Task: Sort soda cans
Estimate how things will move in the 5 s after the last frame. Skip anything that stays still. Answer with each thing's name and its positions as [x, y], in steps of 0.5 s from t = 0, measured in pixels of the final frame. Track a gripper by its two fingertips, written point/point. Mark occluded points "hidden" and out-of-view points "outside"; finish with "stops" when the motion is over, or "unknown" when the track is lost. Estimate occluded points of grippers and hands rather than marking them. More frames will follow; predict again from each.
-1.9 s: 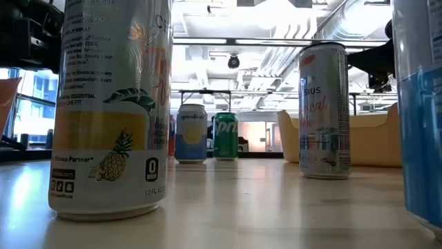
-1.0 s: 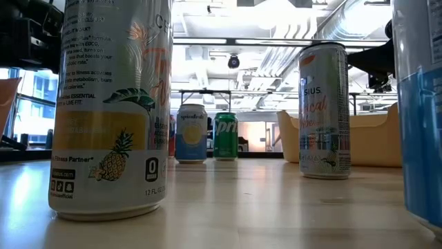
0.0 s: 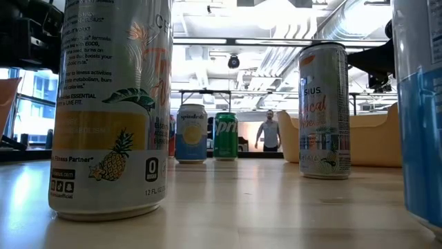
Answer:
robot's left gripper: [112, 45]/[111, 45] [112, 45]/[111, 44] [112, 45]/[111, 44] [112, 45]/[111, 44] [112, 44]/[111, 44] outside outside outside outside [182, 49]/[189, 36] [186, 69]/[195, 58]
robot's right gripper: [345, 61]/[345, 61] [345, 61]/[345, 61] [347, 32]/[347, 32] outside outside outside outside outside/[303, 9] [280, 44]/[282, 57] [272, 48]/[275, 59] [280, 34]/[284, 47]

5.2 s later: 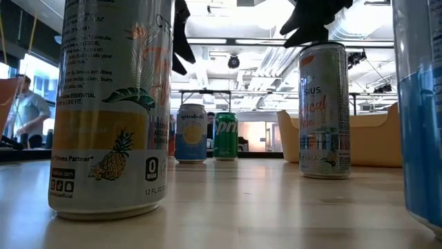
robot's left gripper: [187, 63]/[196, 53] [189, 55]/[198, 35] [191, 66]/[201, 54] [191, 94]/[207, 84] [184, 116]/[199, 113] [185, 119]/[195, 118] [183, 71]/[192, 64] [111, 49]/[124, 50] [93, 100]/[110, 102] [61, 106]/[76, 110] [82, 111]/[99, 114]
robot's right gripper: [280, 35]/[284, 47] [280, 35]/[284, 47] [279, 37]/[283, 48] [275, 33]/[280, 44] [269, 41]/[275, 52] [266, 36]/[271, 47] [270, 27]/[274, 38] [265, 22]/[270, 33] stops

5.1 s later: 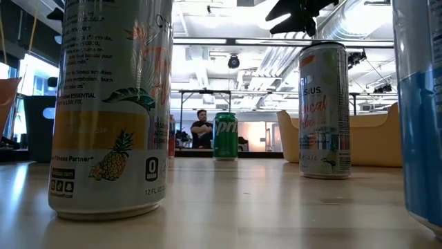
robot's left gripper: [83, 113]/[101, 116] [87, 113]/[109, 115] [85, 111]/[108, 112] [87, 107]/[111, 110] [93, 120]/[118, 120] [97, 120]/[125, 118] [88, 101]/[116, 100] [120, 59]/[142, 46] [161, 70]/[183, 57] [160, 106]/[180, 105] [163, 104]/[181, 105]
robot's right gripper: [265, 21]/[270, 32] [265, 21]/[270, 32] [265, 21]/[270, 32] [265, 21]/[270, 33] [265, 21]/[270, 33] [265, 21]/[270, 32] [265, 21]/[270, 32] [262, 15]/[267, 27] [260, 9]/[265, 22] stops

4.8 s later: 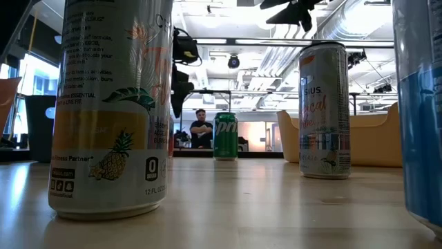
red and blue soda can: [165, 136] [165, 136] [165, 136] [166, 136] [177, 103] [188, 69] [177, 55] [167, 41] [158, 30] hidden hidden
yellow plastic basket: [356, 133] [356, 133] [356, 133] [356, 133] [356, 133] [356, 133] [345, 132] [334, 132] [323, 131] [309, 132] [300, 132]
robot's left gripper: [158, 108]/[177, 110] [156, 109]/[174, 110] [156, 118]/[175, 119] [159, 118]/[172, 119] [164, 93]/[177, 91] [178, 52]/[190, 43] [170, 26]/[181, 14] [148, 15]/[161, 3] [141, 12]/[155, 2] [141, 13]/[154, 3] [134, 7]/outside
robot's right gripper: [260, 9]/[265, 22] [260, 10]/[265, 23] [260, 10]/[265, 23] [260, 11]/[265, 24] [265, 6]/[269, 19] [291, 61]/[299, 69] [340, 124]/[340, 124] [312, 147]/[312, 147] [256, 138]/[256, 138] [213, 100]/[213, 100] [212, 74]/[215, 76]

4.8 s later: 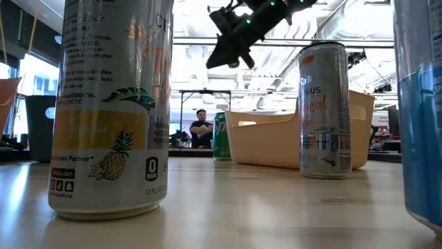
green Sprite can: [225, 136] [225, 136] [225, 136] [228, 136] [231, 136] [233, 136] [237, 134] [249, 133] hidden [285, 122] hidden
robot's left gripper: [137, 12]/[150, 2] [130, 2]/outside [132, 2]/outside [131, 2]/outside [131, 3]/outside [130, 3]/outside [127, 5]/outside [126, 5]/outside [126, 6]/outside stops
robot's right gripper: [207, 66]/[208, 66] [208, 87]/[220, 95] [212, 112]/[227, 114] [215, 120]/[231, 122] [221, 123]/[236, 126] [225, 124]/[236, 125] [228, 122]/[239, 122] [242, 125]/[252, 124] [259, 124]/[268, 123] [264, 117]/[271, 117] [285, 113]/[293, 113]

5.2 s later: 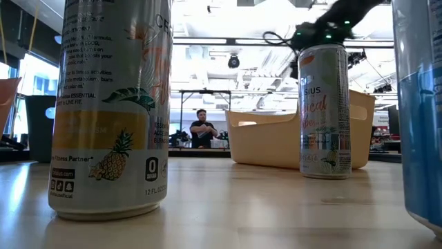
yellow plastic basket: [300, 132] [300, 132] [300, 132] [298, 132] [295, 131] [269, 129] [220, 129] [168, 129] [162, 129] stops
robot's left gripper: [124, 7]/outside [127, 7]/outside [127, 7]/outside [127, 7]/outside [127, 8]/outside [127, 8]/outside [127, 7]/outside [129, 8]/outside [158, 53]/[167, 48] [167, 107]/[175, 107] [167, 115]/[177, 117]
robot's right gripper: [301, 110]/[310, 111] [318, 120]/[328, 122] [308, 108]/[322, 111] [330, 83]/[335, 85] [358, 114]/[358, 114] [311, 116]/[311, 116] [266, 118]/[266, 118] [217, 100]/[217, 100] [232, 66]/[232, 66] [249, 50]/[249, 50] [252, 49]/[252, 49]

